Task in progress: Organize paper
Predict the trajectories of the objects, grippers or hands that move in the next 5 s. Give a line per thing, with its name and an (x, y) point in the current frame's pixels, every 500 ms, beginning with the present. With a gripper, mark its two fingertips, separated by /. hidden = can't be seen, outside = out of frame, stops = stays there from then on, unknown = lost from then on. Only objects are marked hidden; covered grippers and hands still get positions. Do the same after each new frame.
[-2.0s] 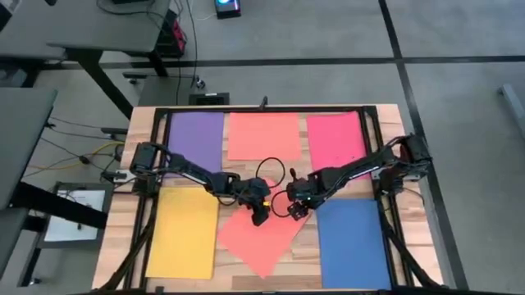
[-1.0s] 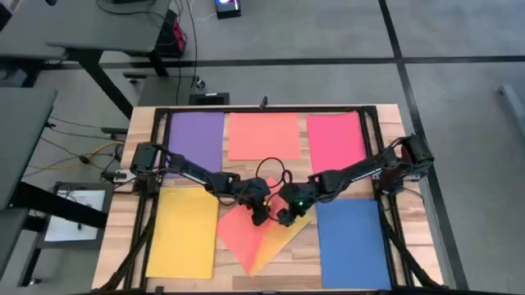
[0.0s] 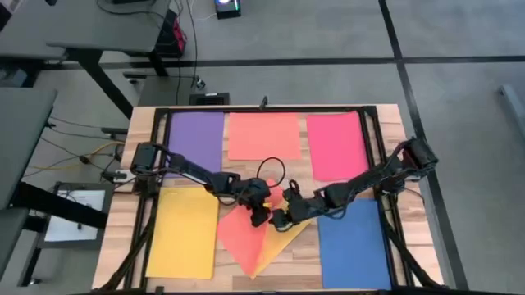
coral paper sheet: (254, 226) (255, 228) (256, 229) (258, 230) (258, 232) (258, 208) (260, 150) (261, 138) stops
left gripper: (261, 213)/(263, 211) (260, 215)/(263, 212) (259, 216)/(262, 214) (259, 216)/(262, 214) (251, 215)/(254, 213) (230, 181)/(233, 178) (220, 160)/(223, 157) (218, 156)/(222, 153) (217, 157)/(221, 153) stops
right gripper: (270, 223)/(268, 218) (268, 225)/(267, 221) (267, 229)/(266, 226) (279, 222)/(274, 215) (280, 219)/(278, 214) (278, 186)/(276, 183) (287, 150)/(286, 147) (284, 145)/(283, 143) stops

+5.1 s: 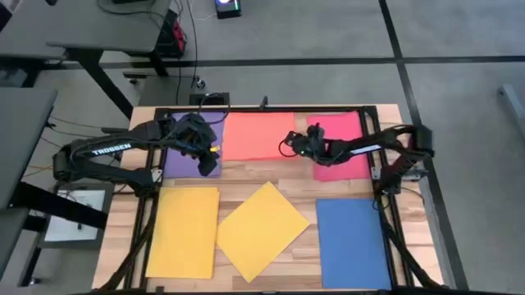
left gripper: (215, 159)/(218, 156) (215, 159)/(218, 156) (233, 191)/(237, 188) (250, 216)/(253, 213) (259, 223)/(261, 221) stops
right gripper: (285, 143)/(285, 140) (299, 164)/(293, 154) (301, 196)/(297, 188) (302, 214)/(299, 207) (302, 212)/(299, 206) (301, 213)/(298, 207) (300, 216)/(296, 210) (298, 216)/(294, 210) (295, 210)/(292, 204) (293, 208)/(290, 203) (292, 216)/(287, 213)

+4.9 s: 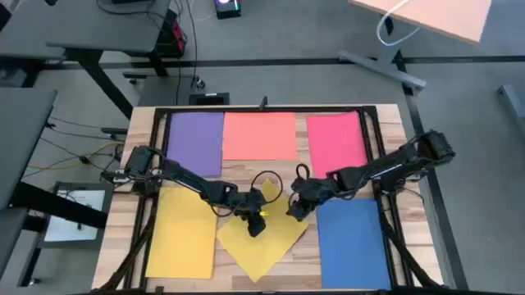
yellow paper sheet: (263, 230) (264, 230) (264, 230) (265, 229) (265, 229) (265, 228) (264, 227) (262, 223) (254, 223) (217, 233) (181, 244)
left gripper: (259, 223)/(262, 220) (259, 222)/(262, 220) (259, 222)/(262, 220) (260, 222)/(262, 220) (260, 221)/(262, 219) (260, 220)/(263, 217) (254, 217)/(257, 215) (238, 211)/(240, 208) (220, 204)/(223, 202) (198, 196)/(200, 193) (176, 188)/(178, 185)
right gripper: (291, 216)/(286, 213) (295, 217)/(288, 213) (299, 202)/(291, 194) (295, 206)/(288, 198) (295, 207)/(287, 199) (293, 209)/(284, 202) (290, 212)/(280, 206) (282, 213)/(276, 210) (269, 215)/(266, 213) (237, 220)/(234, 218) (205, 225)/(203, 224)

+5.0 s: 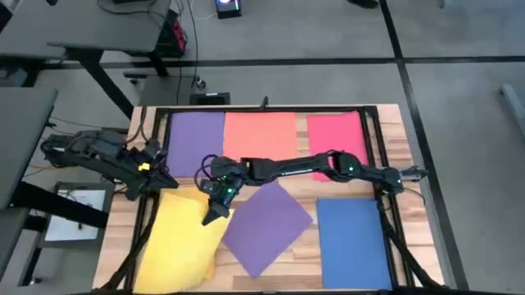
yellow paper sheet: (181, 244) (183, 239) (185, 233) (186, 229) (186, 230) (185, 232) (186, 231) (187, 229) (187, 223) (185, 235) (184, 249)
left gripper: (176, 188)/(178, 185) (175, 189)/(178, 186) (175, 189)/(177, 187) (174, 191)/(177, 188) (173, 195)/(176, 193) (171, 199)/(174, 197) (172, 202)/(175, 200) (174, 205)/(177, 203) stops
right gripper: (205, 225)/(203, 224) (207, 221)/(204, 220) (209, 217)/(206, 216) (210, 214)/(206, 213) (208, 216)/(205, 214) (207, 217)/(204, 216) (206, 214)/(203, 213) (204, 210)/(201, 209) (201, 197)/(199, 196) (206, 197)/(197, 193) (212, 205)/(199, 201)

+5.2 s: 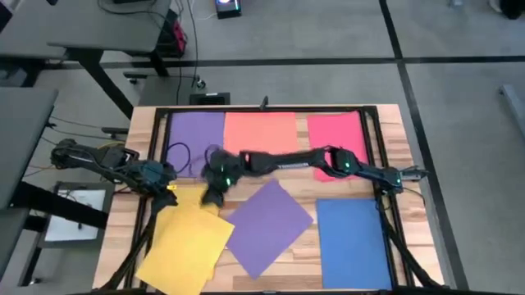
yellow paper sheet: (184, 251) (184, 251) (184, 251) (184, 250) (183, 249) (182, 243) (185, 229) stops
purple paper sheet: (264, 228) (264, 228) (267, 219) (270, 210) (270, 210) (270, 209) (270, 205) stops
right gripper: (214, 207)/(200, 204) (231, 239)/(224, 232) (233, 242)/(228, 235) (231, 238)/(227, 231) (227, 234)/(224, 228) (223, 223)/(220, 218) (219, 207)/(217, 202) (224, 220)/(221, 215) (224, 231)/(221, 227) (224, 241)/(221, 237) (223, 250)/(220, 247)

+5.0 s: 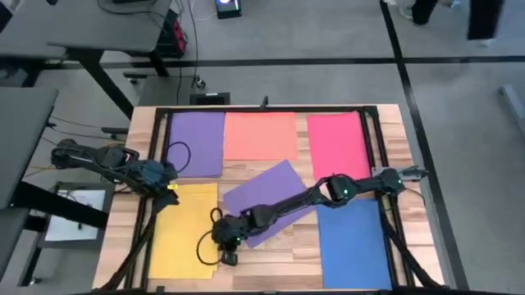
purple paper sheet: (269, 204) (269, 204) (269, 204) (269, 204) (269, 204) (271, 205) (274, 208) (269, 206) (260, 204) (254, 197) (250, 190)
left gripper: (176, 205)/(179, 202) (180, 205)/(183, 203) (200, 207)/(203, 204) (222, 210)/(226, 207) (242, 213)/(245, 211) (251, 216)/(254, 214) (256, 219)/(259, 217) (249, 220)/(252, 217) (234, 188)/(238, 186) (233, 178)/(236, 175) (234, 175)/(237, 173)
right gripper: (223, 250)/(220, 247) (226, 240)/(223, 237) (249, 216)/(245, 212) (276, 185)/(272, 180) (294, 178)/(289, 174) (296, 189)/(289, 186) (291, 198)/(284, 196) (292, 201)/(287, 200) (283, 202)/(279, 200) (274, 193)/(271, 191) (268, 184)/(265, 183)

